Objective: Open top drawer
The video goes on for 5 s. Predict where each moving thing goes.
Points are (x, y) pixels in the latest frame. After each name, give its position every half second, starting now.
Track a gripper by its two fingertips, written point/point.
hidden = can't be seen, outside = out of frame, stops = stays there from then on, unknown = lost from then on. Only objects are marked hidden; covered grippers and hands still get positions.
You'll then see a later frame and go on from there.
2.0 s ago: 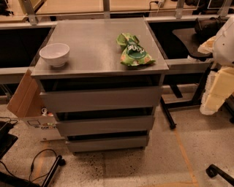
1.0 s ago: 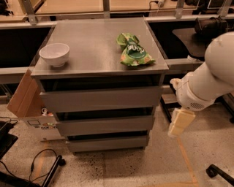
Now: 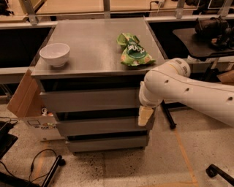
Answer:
gray top drawer: (102, 95) (102, 95) (102, 95) (102, 95) (102, 95) (102, 97) (102, 103) (102, 105) (102, 104) (102, 111) (102, 117)
robot gripper with yellow fingers: (141, 124)/(142, 84) (137, 122)/(138, 84) (137, 120)/(137, 84) (137, 119)/(137, 83) (136, 118)/(136, 84) (138, 114)/(137, 89) (139, 108)/(139, 99) (140, 113)/(139, 99) (141, 120)/(140, 92) (140, 121)/(139, 99) (140, 123)/(139, 105)

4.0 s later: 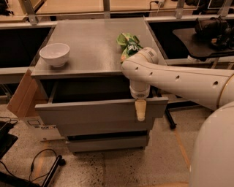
gray top drawer: (102, 104) (102, 111) (102, 117) (102, 123) (102, 127) (102, 127) (102, 127) (102, 121) (102, 118) stops
robot gripper with yellow fingers: (141, 120)/(140, 92) (140, 121)/(139, 99) (140, 123)/(139, 105) (140, 125)/(139, 109) (139, 127)/(138, 106) (140, 138)/(140, 101) (146, 146)/(146, 103) (145, 135)/(145, 106) (145, 129)/(145, 108) (146, 128)/(146, 109) (147, 124)/(147, 100)

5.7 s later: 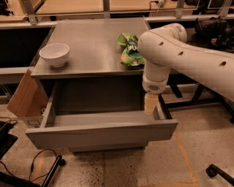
gray top drawer: (102, 117) (102, 119) (102, 126) (102, 127) (102, 131) (102, 134) stops
robot gripper with yellow fingers: (148, 113)/(148, 96) (148, 115)/(148, 109) (145, 127)/(145, 123) (146, 131)/(145, 127) (146, 145)/(145, 140) (143, 147)/(142, 143) (144, 142)/(143, 138) (153, 124)/(152, 120) (162, 107)/(161, 103) (171, 90)/(170, 86) (179, 79)/(178, 75)

